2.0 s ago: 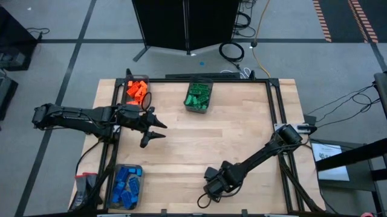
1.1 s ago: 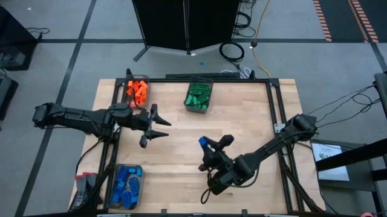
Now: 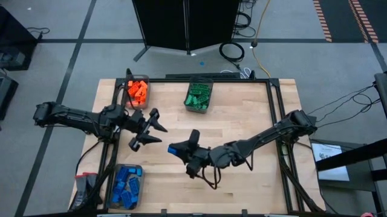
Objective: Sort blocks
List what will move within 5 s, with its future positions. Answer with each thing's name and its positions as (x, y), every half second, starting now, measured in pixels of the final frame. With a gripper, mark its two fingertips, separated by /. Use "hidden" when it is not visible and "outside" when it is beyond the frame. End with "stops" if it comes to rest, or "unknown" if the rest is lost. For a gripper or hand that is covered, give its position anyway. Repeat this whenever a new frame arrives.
robot's left gripper: (167, 132)/(162, 141) (170, 137)/(164, 146) (171, 133)/(165, 145) (174, 130)/(172, 143) (172, 136)/(166, 147) (175, 131)/(170, 142) (174, 137)/(168, 147) stops

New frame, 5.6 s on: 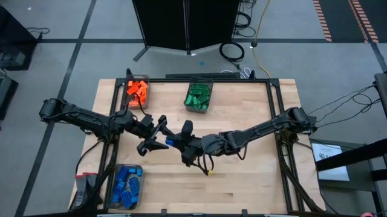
blue block: (170, 142) (170, 142) (170, 141) (172, 138) (166, 147) (148, 175) (131, 180) hidden hidden (119, 180) (119, 179)
robot's left gripper: (176, 137)/(169, 147) (176, 136)/(171, 144) (175, 137)/(172, 143) (175, 137)/(172, 143) (174, 139)/(172, 144) (151, 175)/(150, 178) (140, 176)/(139, 181) (129, 171)/(129, 176) (123, 177)/(122, 185) (128, 179)/(125, 189) (124, 167)/(114, 178)
robot's right gripper: (167, 141)/(167, 138) (167, 140)/(167, 137) (167, 140)/(167, 137) (168, 140)/(168, 128) (190, 148)/(190, 136) (202, 153)/(203, 140) (202, 153)/(203, 141) (202, 153)/(203, 140) (202, 152)/(203, 140) (200, 154)/(200, 142) (220, 146)/(220, 130)

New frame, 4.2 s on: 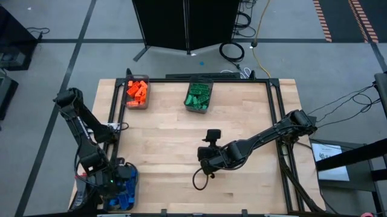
robot's left gripper: (124, 181)/(122, 191) (133, 178)/(128, 188) (113, 155)/(101, 165) (98, 142)/(85, 149) (100, 148)/(87, 155) (104, 166)/(92, 172) (106, 173)/(93, 178) (124, 170)/(114, 178) (140, 158)/(132, 167) (149, 148)/(142, 157) (150, 140)/(144, 149)
robot's right gripper: (202, 152)/(203, 140) (201, 154)/(201, 140) (244, 142)/(244, 127) (267, 144)/(260, 128) (269, 152)/(260, 138) (270, 158)/(260, 144) (267, 161)/(257, 148) (264, 162)/(254, 150) (255, 156)/(249, 143) (252, 156)/(247, 143) (245, 142)/(243, 129)

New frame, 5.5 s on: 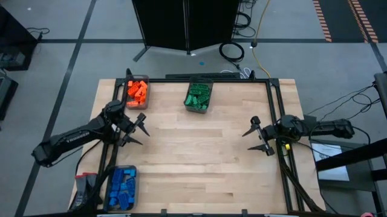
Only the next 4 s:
robot's left gripper: (149, 137)/(143, 145) (148, 136)/(141, 144) (147, 139)/(140, 147) (154, 128)/(150, 137) (155, 124)/(152, 133) stops
robot's right gripper: (247, 150)/(241, 138) (255, 147)/(249, 134) (251, 150)/(245, 138) (248, 145)/(243, 133) stops

